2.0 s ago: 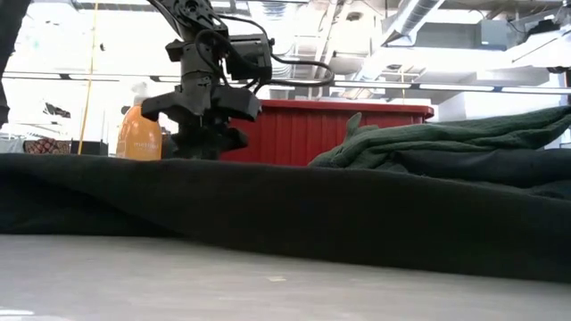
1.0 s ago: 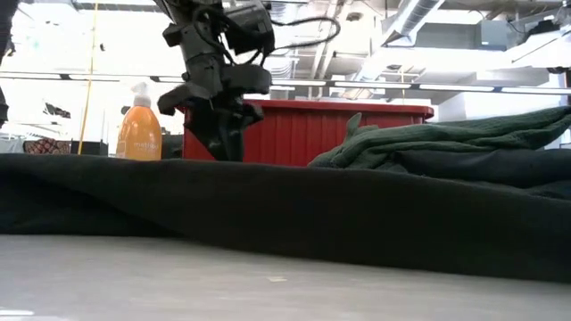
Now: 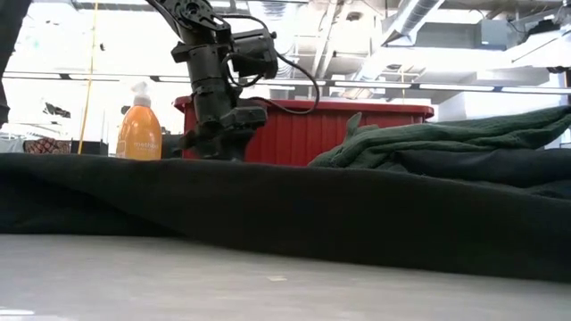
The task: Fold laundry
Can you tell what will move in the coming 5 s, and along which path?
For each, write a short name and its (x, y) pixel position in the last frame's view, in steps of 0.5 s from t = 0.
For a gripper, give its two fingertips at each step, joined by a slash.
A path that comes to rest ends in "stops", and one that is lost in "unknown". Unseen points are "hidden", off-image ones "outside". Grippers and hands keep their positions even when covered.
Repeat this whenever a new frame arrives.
black garment: (285, 212) (285, 212) (285, 212) (298, 174) (300, 143) (285, 153) (285, 160) (282, 174) (277, 196) (272, 218) (272, 235)
robot's left gripper: (219, 183)/(233, 181) (211, 186)/(223, 186) (201, 194)/(208, 196) (196, 156)/(196, 156) outside outside outside outside (90, 17)/(90, 17) (117, 56)/(108, 45) (90, 127)/(78, 121)

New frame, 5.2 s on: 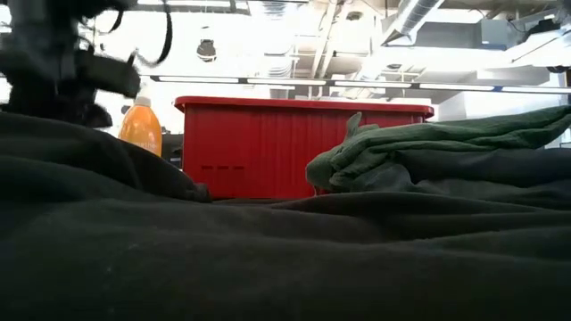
black garment: (272, 243) (272, 236) (272, 223) (272, 223) (272, 226) (272, 239) stops
robot's left gripper: (69, 170)/(57, 167) (39, 214)/(37, 215) (84, 206)/(84, 206) (113, 172)/(113, 172) (85, 197)/(85, 197) (78, 211)/(78, 211) (89, 207)/(89, 207) (96, 134)/(95, 125) outside outside outside
robot's right gripper: outside outside outside (255, 60)/(266, 85) (84, 179)/(105, 189) (133, 132)/(136, 134) (311, 110)/(314, 113) outside outside stops

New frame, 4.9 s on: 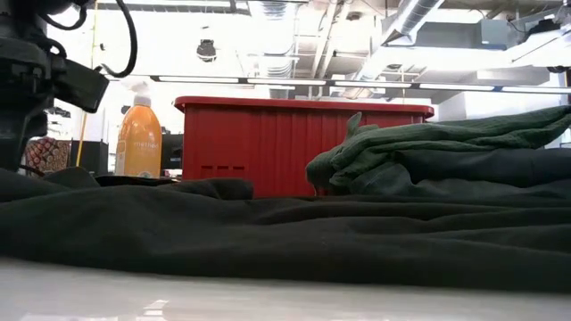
black garment: (272, 235) (272, 235) (272, 235) (272, 243) (277, 253) (281, 256) stops
robot's left gripper: (6, 176)/(3, 168) outside outside outside outside outside outside outside (9, 112)/outside (21, 171)/outside (14, 208)/outside
robot's right gripper: outside outside outside outside outside outside (505, 99)/(505, 105) (333, 132)/(334, 134) (332, 135)/(333, 138) (339, 132)/(341, 134) (337, 133)/(339, 136)

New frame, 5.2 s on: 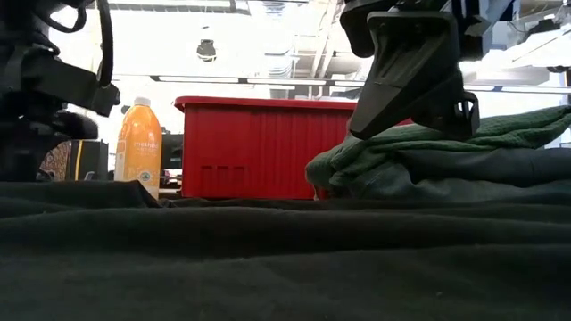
black garment: (281, 257) (272, 248) (268, 244) (273, 249) (284, 259) stops
robot's left gripper: (9, 204)/(1, 205) (82, 138)/(82, 138) (47, 112)/(47, 112) outside outside outside outside outside (88, 130)/(83, 123) (137, 171)/(145, 171) (134, 203)/(142, 206)
robot's right gripper: (340, 132)/(342, 135) (342, 132)/(343, 135) (358, 129)/(360, 132) (365, 132)/(366, 136) (377, 132)/(378, 136) (382, 80)/(383, 85) (473, 187)/(475, 190) (516, 141)/(517, 144) (566, 127)/outside (565, 173)/outside outside

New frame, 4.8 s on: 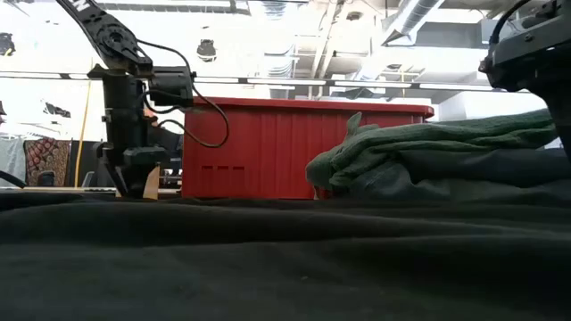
black garment: (281, 259) (281, 259) (281, 259) (293, 243) (289, 246) (286, 249) (285, 250) (285, 250) (285, 250) (288, 245) (290, 236)
robot's left gripper: (124, 199)/(132, 203) (109, 207)/(111, 209) (97, 207)/(97, 207) (134, 169)/(134, 169) (131, 153)/(131, 153) (88, 159)/(88, 159) (87, 158)/(87, 158) (89, 159)/(89, 159) (90, 159)/(90, 159) (94, 149)/(94, 149) (62, 136)/(62, 136)
robot's right gripper: outside outside outside outside outside outside (567, 175)/outside outside outside outside outside

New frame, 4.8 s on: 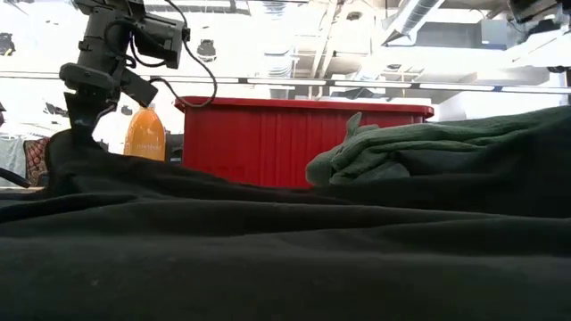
black garment: (290, 241) (290, 228) (290, 185) (288, 206) (287, 226) (285, 243) (285, 248) (285, 246) stops
robot's left gripper: (79, 143)/(79, 143) (41, 113)/(41, 113) outside outside outside outside outside outside outside outside outside

